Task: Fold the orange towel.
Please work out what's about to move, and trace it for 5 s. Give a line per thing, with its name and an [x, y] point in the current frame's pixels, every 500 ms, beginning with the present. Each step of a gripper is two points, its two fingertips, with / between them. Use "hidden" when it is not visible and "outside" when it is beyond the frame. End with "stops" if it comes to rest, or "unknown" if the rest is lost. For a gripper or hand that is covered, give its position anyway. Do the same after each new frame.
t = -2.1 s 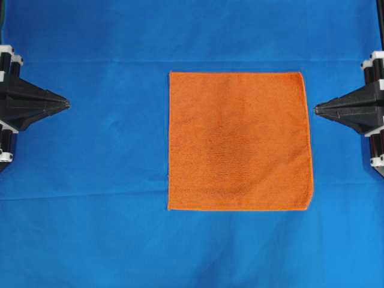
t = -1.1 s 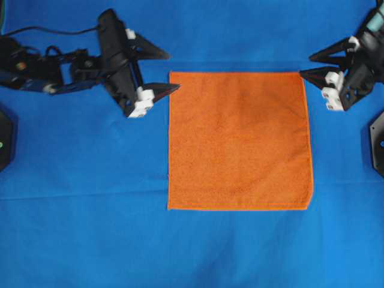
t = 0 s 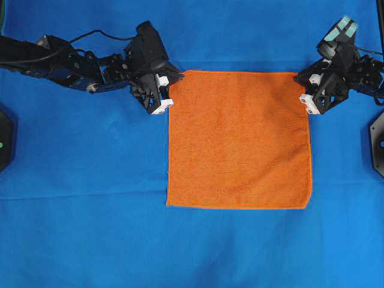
orange towel: [239, 140] [240, 139] [241, 147] [241, 164] [241, 174] [240, 174] [239, 174] [240, 174] [240, 174] [240, 172] [239, 163]
robot's left gripper: [183, 75]/[184, 77] [184, 81]/[185, 83] [186, 85]/[187, 87] [184, 149]/[184, 152] [181, 184]/[181, 187] [182, 187]/[181, 193] [186, 174]/[180, 207] [182, 138]/[180, 170] [179, 125]/[180, 154] [180, 138]/[180, 149] [175, 142]/[175, 145]
robot's right gripper: [294, 82]/[300, 74] [294, 78]/[300, 71] [305, 85]/[310, 77] [309, 145]/[311, 135] [305, 187]/[306, 177] [303, 199]/[304, 187] [306, 216]/[306, 184] [300, 162]/[308, 133] [300, 155]/[311, 128] [304, 148]/[307, 138] [303, 145]/[307, 135]

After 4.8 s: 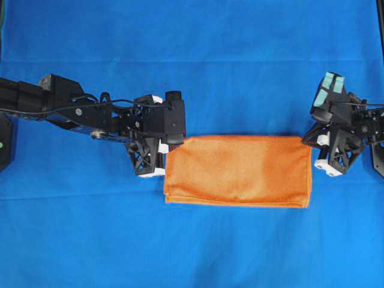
orange towel: [238, 171] [240, 152] [246, 134] [244, 126] [241, 118] [242, 115] [269, 120] [263, 129] [234, 140] [234, 134] [222, 138]
robot's left gripper: [176, 143]/[176, 146] [179, 132]/[179, 136] [181, 133]/[181, 136] [216, 165]/[215, 169] [249, 184]/[248, 188] [253, 185]/[253, 189] [299, 194]/[298, 198] [253, 202]/[252, 206] [214, 207]/[214, 211] [214, 203]/[210, 229] [200, 191]/[194, 222]
robot's right gripper: [303, 146]/[306, 136] [309, 135]/[313, 124] [318, 120]/[321, 108] [303, 72]/[310, 62] [255, 39]/[262, 29] [238, 33]/[245, 23] [277, 40]/[284, 30] [239, 60]/[245, 50] [213, 69]/[218, 59] [211, 71]/[222, 50] [209, 85]/[220, 52]

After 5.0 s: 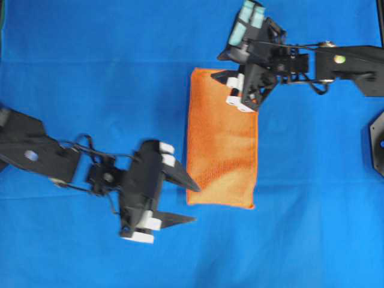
orange towel: [222, 138] [222, 138] [222, 138] [222, 138] [222, 138] [222, 138] [223, 136] [222, 125] [227, 113] [228, 118] [228, 134]
robot's left gripper: [200, 191]/[193, 222] [154, 133]/[151, 163] [129, 112]/[128, 141] [148, 94]/[150, 125] [193, 60]/[203, 95] [197, 58]/[207, 88] [201, 72]/[202, 74] [199, 59]/[200, 61] [199, 49]/[200, 52] [201, 58]/[202, 61] [199, 114]/[199, 117]
robot's right gripper: [209, 85]/[220, 52] [256, 116]/[265, 82] [277, 134]/[281, 100] [271, 106]/[281, 75] [254, 84]/[269, 56] [246, 92]/[259, 66] [248, 84]/[253, 75] [250, 72]/[254, 63] [248, 57]/[253, 48] [254, 69]/[259, 59] [260, 118]/[264, 107]

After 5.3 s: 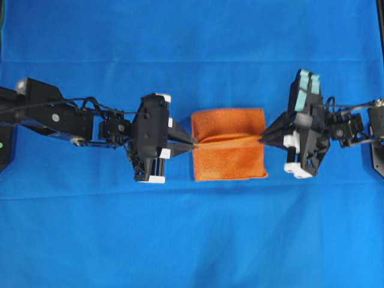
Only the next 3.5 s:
robot's left gripper: [197, 144]/[197, 147] [195, 157]/[195, 160] [195, 145]/[192, 172] [168, 135]/[163, 170] [98, 115]/[91, 154] [64, 113]/[57, 152] [58, 114]/[51, 152] [58, 115]/[52, 152]
robot's right gripper: [262, 146]/[264, 134] [259, 160]/[260, 149] [256, 178]/[260, 147] [268, 172]/[270, 137] [306, 149]/[306, 109] [326, 140]/[326, 102] stops

